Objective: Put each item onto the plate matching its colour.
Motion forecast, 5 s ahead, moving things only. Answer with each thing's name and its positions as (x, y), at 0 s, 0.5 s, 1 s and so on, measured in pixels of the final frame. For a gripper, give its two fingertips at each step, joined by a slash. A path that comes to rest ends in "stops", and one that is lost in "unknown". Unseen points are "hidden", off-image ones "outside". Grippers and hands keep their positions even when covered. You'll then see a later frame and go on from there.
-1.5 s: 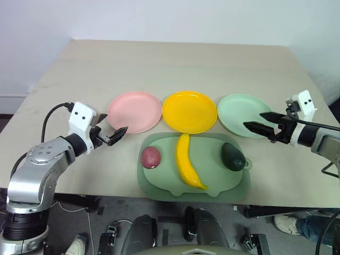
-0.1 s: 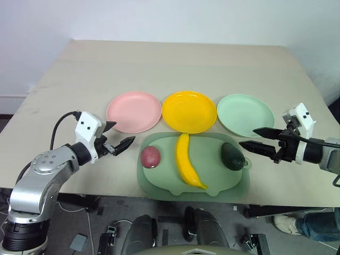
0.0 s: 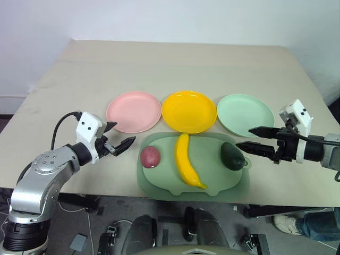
dark green avocado: (233, 157) (230, 159) (227, 160) (230, 146) (235, 129) (239, 115) (242, 113) stops
left gripper: (136, 137)/(117, 123) (138, 136)/(119, 122) (140, 135)/(121, 122) (139, 134)/(120, 121) (138, 133)/(119, 120) (137, 133)/(117, 120) (137, 132)/(118, 118) (138, 131)/(120, 118) (140, 133)/(122, 120) (141, 134)/(124, 120) (142, 134)/(125, 120)
right gripper: (235, 145)/(248, 130) (228, 157)/(239, 142) (221, 170)/(229, 155) (224, 155)/(232, 141) (229, 138)/(236, 125) (231, 125)/(240, 110) (227, 117)/(243, 101) (200, 165)/(209, 144) (199, 186)/(208, 164) (189, 184)/(199, 165) (184, 180)/(193, 167)

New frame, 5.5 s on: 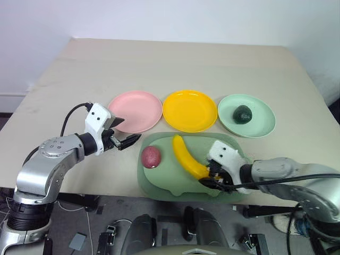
yellow banana: (191, 160) (184, 109) (176, 109) (182, 111) stops
reddish-purple passion fruit: (150, 157) (148, 158) (148, 158) (148, 158) (148, 158) (148, 158) (148, 158) (148, 158) (147, 158) (148, 157) (140, 138)
left gripper: (141, 134)/(125, 119) (142, 132)/(125, 118) (140, 131)/(121, 117) (138, 133)/(123, 117) (128, 155)/(128, 129) (133, 163)/(140, 138) (142, 167)/(147, 142) (150, 171)/(155, 147) (152, 172)/(157, 149) (154, 170)/(158, 150) (149, 149)/(147, 131)
right gripper: (198, 181)/(206, 167) (193, 129)/(201, 115) (184, 123)/(189, 113) (178, 111)/(189, 92) (175, 110)/(188, 93) (171, 116)/(186, 100) (177, 118)/(190, 101) (182, 121)/(195, 102) (192, 150)/(199, 126) (193, 155)/(199, 130) (187, 155)/(192, 130)

